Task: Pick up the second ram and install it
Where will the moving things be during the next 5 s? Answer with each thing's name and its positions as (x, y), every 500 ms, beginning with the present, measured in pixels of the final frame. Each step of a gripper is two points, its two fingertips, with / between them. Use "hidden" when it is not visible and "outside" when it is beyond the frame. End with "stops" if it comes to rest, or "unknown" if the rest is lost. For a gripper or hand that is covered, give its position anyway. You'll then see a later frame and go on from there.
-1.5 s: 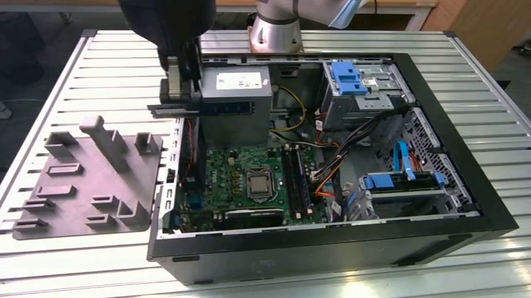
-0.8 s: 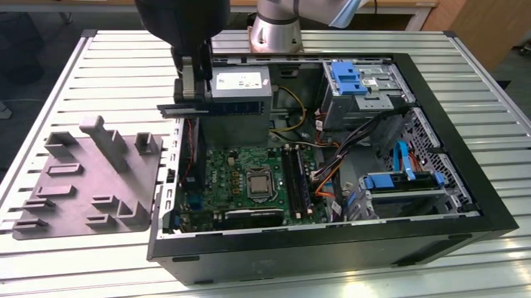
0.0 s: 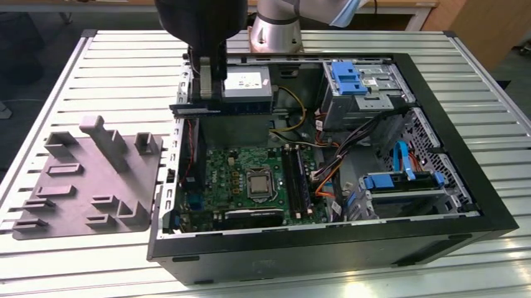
dark blue RAM module: (222, 109) (226, 109) (231, 109) (236, 109) (241, 108) (245, 108) (248, 108) (252, 109) (256, 109) stops
gripper: (215, 110)/(215, 112) (221, 110)/(221, 112) (227, 110)/(227, 111) (232, 110)/(232, 111) (235, 110)/(235, 111) (239, 110)/(239, 111) (243, 110)/(243, 111) (247, 110)/(247, 111) (251, 110)/(251, 111) stops

